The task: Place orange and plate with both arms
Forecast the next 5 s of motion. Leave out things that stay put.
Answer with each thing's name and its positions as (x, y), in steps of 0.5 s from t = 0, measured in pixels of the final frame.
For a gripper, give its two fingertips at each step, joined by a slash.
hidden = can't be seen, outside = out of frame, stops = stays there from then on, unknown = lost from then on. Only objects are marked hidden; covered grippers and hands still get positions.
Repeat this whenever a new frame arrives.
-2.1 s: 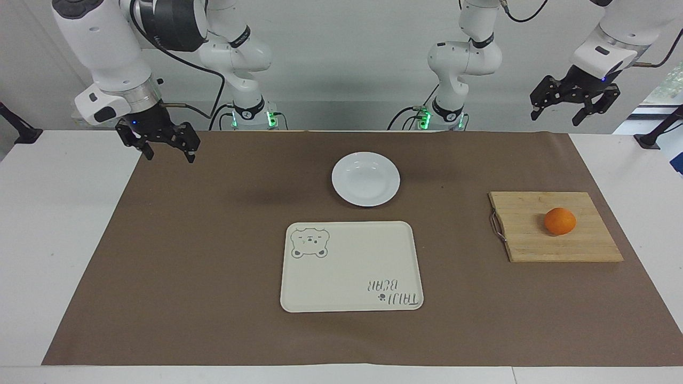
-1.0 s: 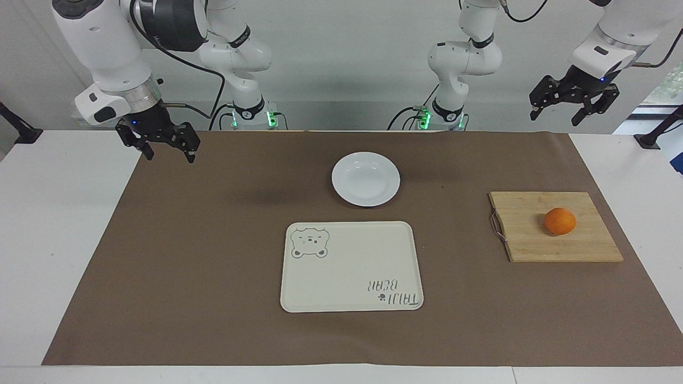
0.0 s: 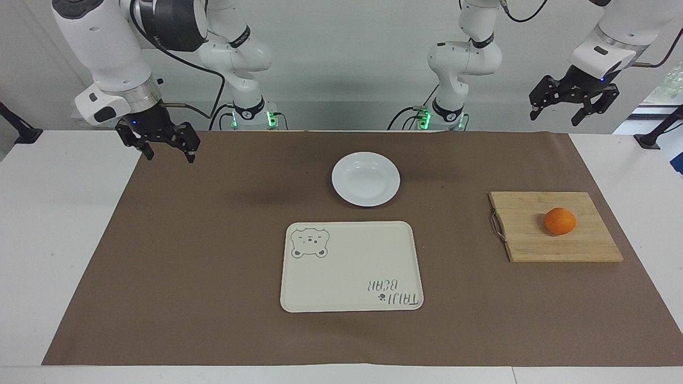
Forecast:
robot's left gripper: (536, 118)/(574, 122) (536, 118)/(574, 122) (535, 118)/(574, 122) (535, 118)/(573, 122) (534, 118)/(573, 122) (534, 118)/(573, 122) (539, 120)/(578, 124) (581, 146)/(621, 148) (580, 193)/(616, 196) (564, 218)/(594, 220) (551, 221)/(579, 223)

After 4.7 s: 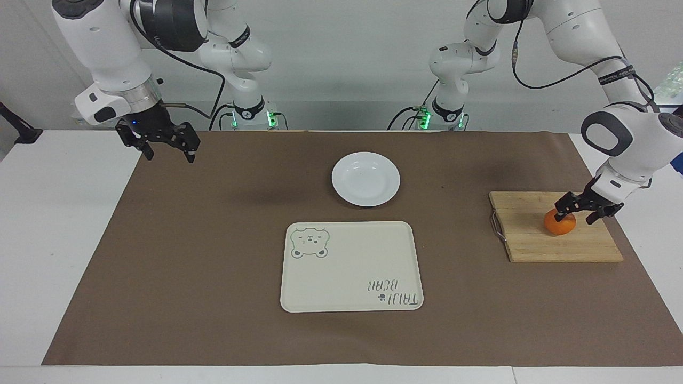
orange: (559, 221) (560, 221) (564, 221) (554, 207) (489, 193) (420, 176) (388, 169) (371, 173) stops
robot's left gripper: (560, 220)/(589, 222) (550, 221)/(578, 223) (555, 222)/(578, 224) (547, 209)/(572, 213) (490, 193)/(514, 197) (407, 175)/(431, 178) (375, 164)/(398, 167) (358, 174)/(379, 177) (358, 178)/(379, 180) (356, 177)/(382, 179) (376, 187)/(405, 190)
robot's right gripper: (152, 156)/(190, 159) (152, 156)/(190, 159) (152, 156)/(190, 159) (152, 156)/(190, 159) (152, 156)/(190, 159) (152, 156)/(190, 159) (152, 156)/(190, 159) (152, 156)/(190, 159) (154, 156)/(192, 159) (175, 159)/(211, 159) (224, 182)/(255, 179)

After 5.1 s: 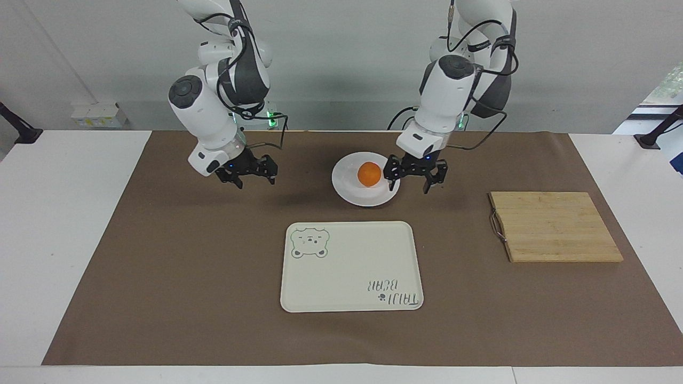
orange: (369, 174) (369, 174) (369, 174) (370, 174) (373, 174) (372, 189) (374, 194) (346, 216) (336, 234) (339, 255) (343, 258)
white plate: (366, 178) (366, 178) (366, 178) (367, 178) (370, 178) (367, 181) (366, 184) (355, 205) (350, 232) (351, 257) (352, 263)
robot's left gripper: (391, 190)/(423, 192) (479, 170)/(516, 174) (541, 134)/(580, 138) (545, 129)/(583, 133) (548, 121)/(586, 124) stops
robot's right gripper: (241, 186)/(271, 182) (294, 183)/(318, 178) (321, 186)/(342, 179) (332, 188)/(350, 181) (345, 184)/(348, 183) (343, 185)/(345, 184) (341, 189)/(343, 188) (326, 207)/(328, 206) (322, 236)/(324, 236) (321, 262)/(323, 261) (313, 266)/(327, 263)

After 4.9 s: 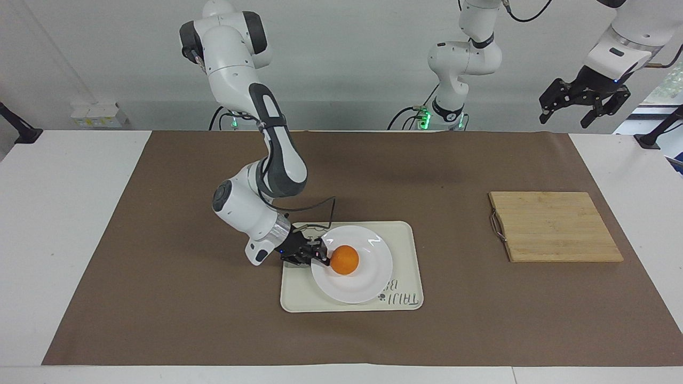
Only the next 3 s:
robot's right gripper: (317, 265)/(327, 263) (283, 269)/(310, 261) (229, 272)/(262, 264) (178, 232)/(215, 228) (164, 174)/(203, 173) (162, 138)/(200, 138) (164, 139)/(201, 139)

